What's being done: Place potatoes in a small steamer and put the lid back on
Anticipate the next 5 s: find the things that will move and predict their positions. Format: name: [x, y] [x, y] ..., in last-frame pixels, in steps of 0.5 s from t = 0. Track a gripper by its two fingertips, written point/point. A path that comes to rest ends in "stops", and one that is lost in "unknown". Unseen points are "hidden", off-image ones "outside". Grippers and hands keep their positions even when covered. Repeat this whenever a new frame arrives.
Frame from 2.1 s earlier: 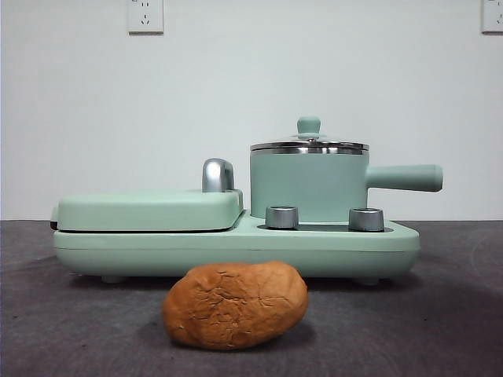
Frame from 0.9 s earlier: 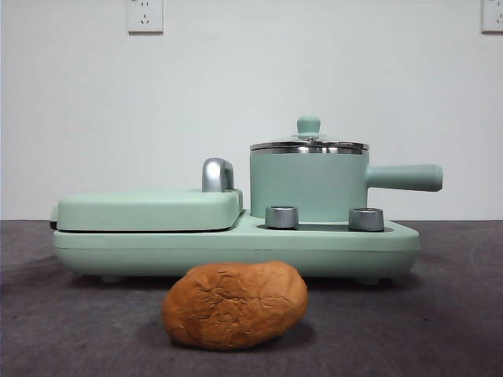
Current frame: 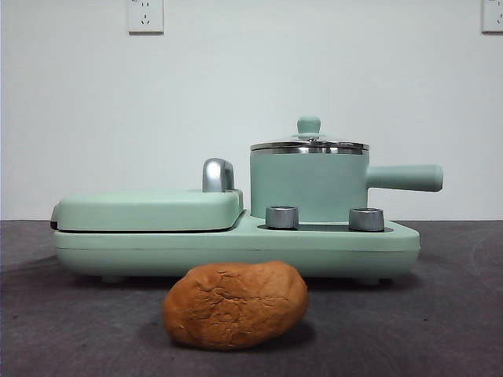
glass lid with green knob: [310, 139] [310, 139] [310, 139] [310, 139] [310, 139] [310, 139] [310, 139] [310, 139] [310, 139] [307, 135] [288, 113]
left gripper: outside outside outside [109, 52]/[130, 40] [207, 88]/[231, 80] [268, 115]/[292, 111] [293, 116]/[317, 111] [302, 125]/[326, 121] [308, 130]/[322, 127] [307, 125]/[319, 122] [288, 101]/[300, 96]

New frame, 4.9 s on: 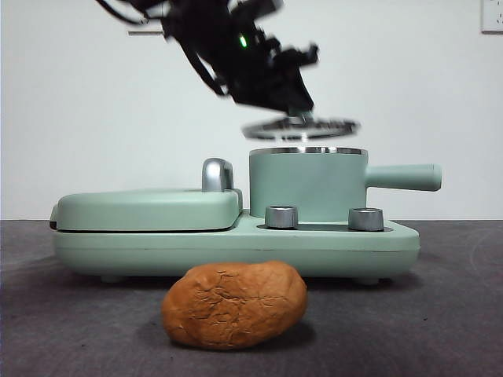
brown potato: [235, 306] [235, 306] [235, 306] [235, 306] [235, 306] [231, 302] [215, 289] [215, 296] stops
glass lid with green knob: [301, 124] [255, 87] [198, 67] [148, 52] [130, 45] [127, 46] [122, 48] stops
left gripper: [301, 112]/[313, 108] [255, 72]/[269, 67] [200, 50]/[216, 45] [153, 33]/[171, 29] [137, 27]/[155, 23] [135, 28]/[152, 24] [130, 31]/[147, 27] stops
right gripper: outside outside [484, 35]/[494, 55] [409, 96]/[421, 110] [312, 202]/[328, 200] [262, 276]/[282, 263] [253, 283]/[272, 271] [258, 178]/[285, 182] [233, 216]/[261, 212] [214, 291]/[243, 273] [216, 317]/[241, 297]

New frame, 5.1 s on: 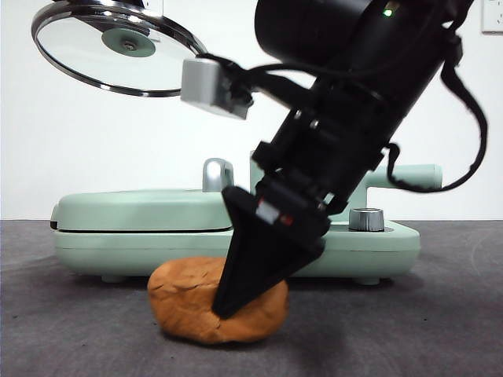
brown potato: [218, 300] [338, 121] [357, 47] [320, 93] [313, 148] hidden hidden hidden hidden hidden hidden
glass lid with green knob: [121, 48] [121, 48] [121, 48] [121, 48] [121, 48] [121, 48] [121, 48] [122, 47] [137, 41] [196, 42] [260, 91]
left gripper: [129, 31]/[146, 27] [129, 31]/[146, 27] [129, 31]/[146, 27] [129, 31]/[146, 27] [129, 31]/[146, 27] [129, 31]/[146, 27] [129, 31]/[146, 27] [129, 30]/[147, 26] [143, 25]/[160, 20] [194, 25]/[210, 20] [258, 76]/[272, 70]
right gripper: [219, 314]/[242, 297] [323, 112]/[376, 124] [342, 37]/[385, 50] [308, 88]/[340, 93] [302, 149]/[328, 150] [300, 174]/[323, 175] [303, 136]/[332, 141] [343, 92]/[377, 104] [431, 111]/[471, 119] outside outside

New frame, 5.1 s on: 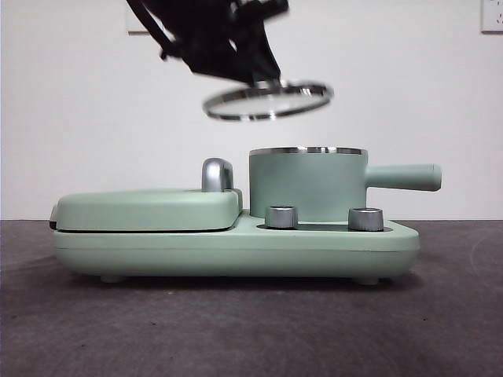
glass lid with green knob: [268, 97] [298, 114] [309, 126] [307, 137] stops
left gripper: [266, 82]/[280, 76] [297, 103]/[309, 98] [308, 115]/[320, 110] [307, 130]/[320, 125] [308, 131]/[320, 126] [309, 131]/[321, 126] [305, 132]/[321, 126] [286, 120]/[314, 113] [228, 62]/[257, 46] [159, 47]/[190, 25] [76, 65]/[111, 40]
right gripper: outside outside outside outside outside outside outside outside outside [472, 35]/[490, 58] [382, 70]/[422, 92]

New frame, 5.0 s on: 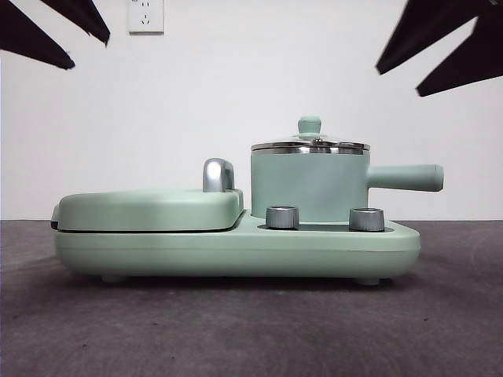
left gripper: [73, 66]/[108, 41] [82, 54]/[87, 48] [61, 48]/[66, 42] outside outside outside outside outside outside outside outside
right gripper: [379, 71]/[419, 93] [388, 78]/[396, 85] [384, 73]/[391, 80] [384, 72]/[391, 79] [384, 71]/[391, 79] [384, 71]/[391, 78] [406, 46]/[412, 53] outside outside outside outside

